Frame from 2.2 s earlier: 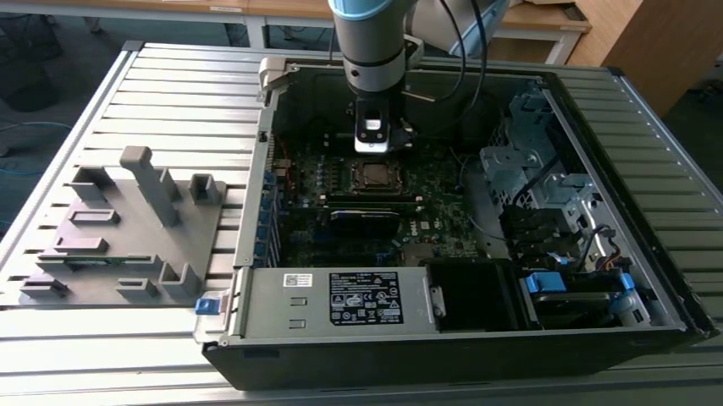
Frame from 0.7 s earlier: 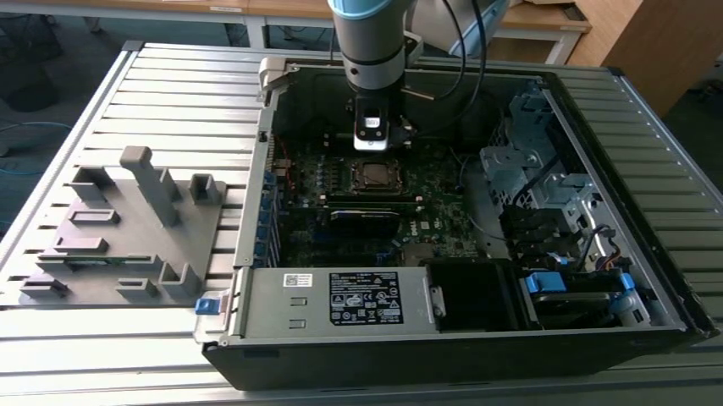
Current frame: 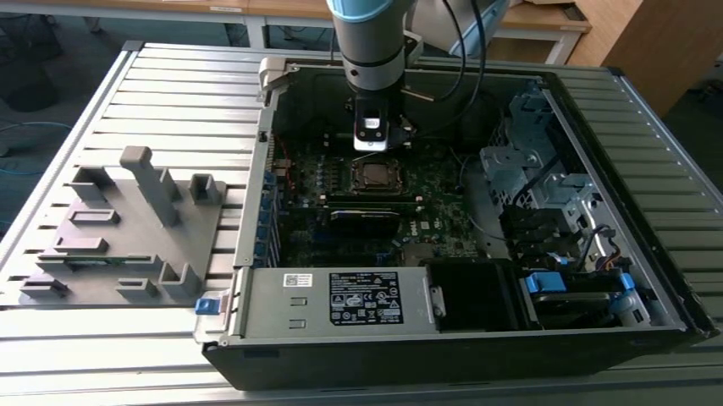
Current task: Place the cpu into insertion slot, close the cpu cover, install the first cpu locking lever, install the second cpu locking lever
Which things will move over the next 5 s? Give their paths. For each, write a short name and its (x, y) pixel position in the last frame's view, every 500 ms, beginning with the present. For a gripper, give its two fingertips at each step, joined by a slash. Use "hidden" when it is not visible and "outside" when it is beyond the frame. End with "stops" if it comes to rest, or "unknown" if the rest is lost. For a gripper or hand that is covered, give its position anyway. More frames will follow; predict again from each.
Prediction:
gripper: (386, 147)/(386, 147) (386, 147)/(386, 147) (387, 147)/(386, 147) (387, 143)/(387, 143) (388, 140)/(388, 140) (388, 138)/(388, 138) (389, 135)/(388, 135) stops

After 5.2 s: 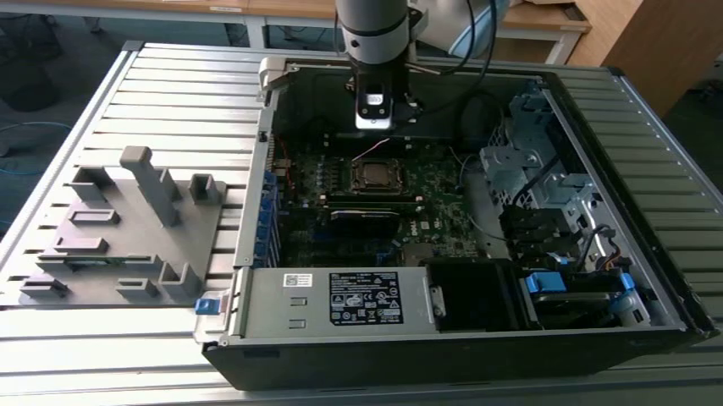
gripper: (390, 132)/(390, 132) (390, 135)/(389, 135) (390, 137)/(390, 137) (389, 140)/(389, 140) (389, 142)/(389, 142) (389, 144)/(389, 144) (388, 145)/(388, 145) (388, 147)/(388, 147) stops

